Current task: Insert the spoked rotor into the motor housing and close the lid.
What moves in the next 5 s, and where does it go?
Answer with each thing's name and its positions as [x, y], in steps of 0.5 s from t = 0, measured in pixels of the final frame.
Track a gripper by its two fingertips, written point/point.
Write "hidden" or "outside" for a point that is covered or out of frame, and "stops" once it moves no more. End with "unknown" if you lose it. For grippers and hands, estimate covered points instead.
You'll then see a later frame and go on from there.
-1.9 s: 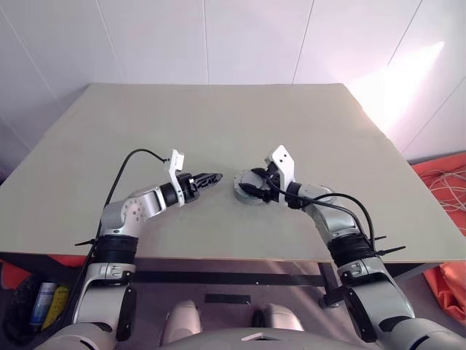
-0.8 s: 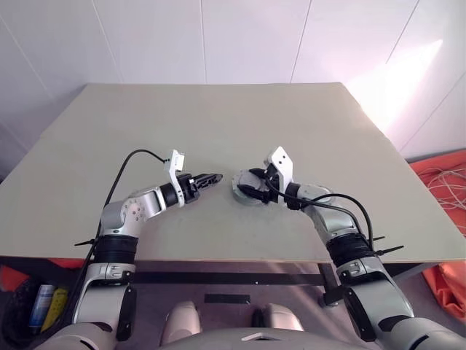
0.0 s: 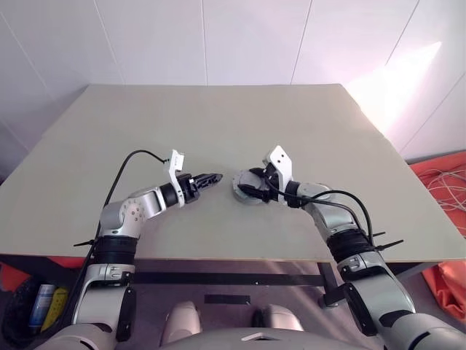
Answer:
grey round motor housing with lid: [250, 187] [250, 187] [252, 187] [253, 188] [254, 189] [256, 190] [259, 190] [260, 190] [261, 190] [258, 190] [251, 188]
left gripper: [223, 176]/[220, 176] [222, 175]/[219, 176] [234, 176]/[230, 178] [245, 177]/[242, 179] [251, 178]/[247, 181] [252, 180]/[248, 182] [254, 180]/[249, 183] [255, 180]/[250, 183] [255, 181]/[251, 183] [253, 180]/[249, 183] [248, 178]/[243, 182]
right gripper: [237, 185]/[248, 170] [238, 185]/[249, 170] [239, 186]/[251, 171] [241, 186]/[252, 171] [242, 187]/[253, 171] [244, 188]/[256, 170] [254, 188]/[269, 169] [272, 178]/[286, 170] [274, 179]/[287, 185] [265, 183]/[275, 195] [248, 181]/[258, 195]

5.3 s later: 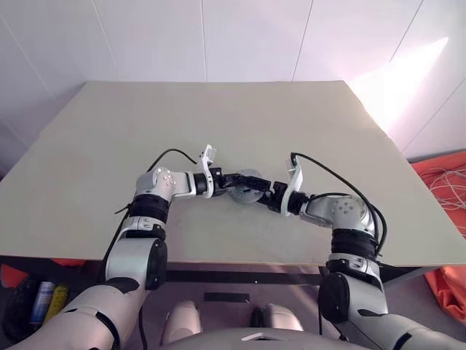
grey round motor housing with lid: [246, 187] [245, 184] [244, 178] [236, 159] [227, 144] [230, 145] [227, 146] [222, 148] [221, 149] [219, 150] [194, 143]
left gripper: [245, 176]/[240, 181] [246, 174]/[241, 178] [234, 158]/[229, 162] [215, 140]/[212, 144] [211, 152]/[209, 156] [213, 153]/[210, 163] [217, 141]/[216, 160] [218, 133]/[217, 154] [216, 135]/[215, 154] [214, 137]/[212, 154] [187, 131]/[187, 147]
right gripper: [238, 179]/[247, 195] [241, 182]/[248, 194] [241, 174]/[247, 187] [233, 156]/[237, 170] [224, 141]/[228, 156] [227, 141]/[232, 157] [224, 142]/[229, 158] [220, 143]/[227, 159] [222, 140]/[229, 158] [223, 138]/[232, 157] [242, 137]/[251, 151]

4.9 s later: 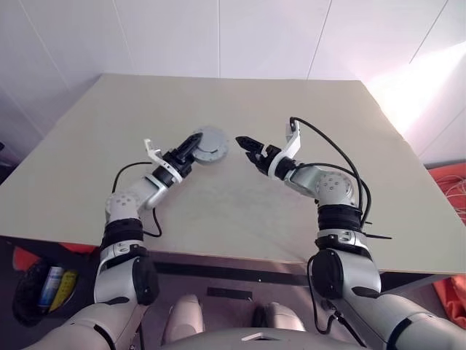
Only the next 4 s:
grey round motor housing with lid: [208, 145] [139, 136] [124, 164] stops
left gripper: [202, 133]/[201, 149] [127, 125]/[131, 141] [113, 154]/[118, 166] [128, 140]/[126, 149] [149, 123]/[138, 128] [191, 129]/[173, 129] [229, 172]/[211, 163] [237, 175]/[218, 163] [238, 174]/[220, 160]
right gripper: [236, 139]/[245, 153] [264, 129]/[272, 144] [256, 134]/[264, 149] [261, 141]/[271, 149] [268, 149]/[280, 147] [284, 160]/[300, 147] [287, 183]/[304, 167] [280, 167]/[297, 151] [278, 166]/[297, 151]

